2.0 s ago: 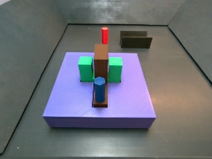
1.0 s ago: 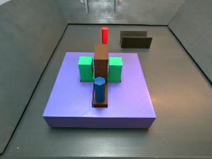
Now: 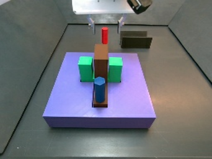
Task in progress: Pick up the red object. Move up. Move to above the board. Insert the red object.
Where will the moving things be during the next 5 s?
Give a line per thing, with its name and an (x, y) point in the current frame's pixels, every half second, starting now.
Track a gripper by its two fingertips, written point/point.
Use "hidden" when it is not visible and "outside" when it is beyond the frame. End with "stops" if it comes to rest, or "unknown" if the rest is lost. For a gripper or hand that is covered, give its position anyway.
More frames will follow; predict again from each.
red peg: (105, 39) (105, 39) (105, 39) (105, 38) (105, 38) (105, 38) (104, 27) (103, 16) (102, 5) hidden hidden
gripper: (118, 32)/(95, 33) (116, 35)/(93, 36) (115, 36)/(92, 36) (115, 38)/(92, 38) (109, 37)/(99, 38) (110, 37)/(100, 37) (108, 36)/(98, 36) (109, 28)/(98, 29) outside outside outside

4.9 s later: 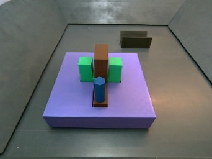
red peg: hidden hidden (102, 6) (106, 22) (107, 33) (103, 38) (101, 40) (101, 40) (102, 40) (103, 44) (103, 49)
gripper: outside outside outside (113, 19)/(97, 18) (114, 31)/(99, 30) (109, 36)/(96, 34) (108, 38)/(94, 37) (108, 38)/(94, 37) (109, 38)/(95, 37) (110, 42)/(97, 40) (110, 48)/(97, 47)

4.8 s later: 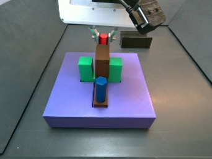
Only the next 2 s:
gripper: (110, 48)/(97, 47) (109, 48)/(96, 47) (109, 48)/(96, 47) (108, 48)/(95, 47) (109, 53)/(96, 52)

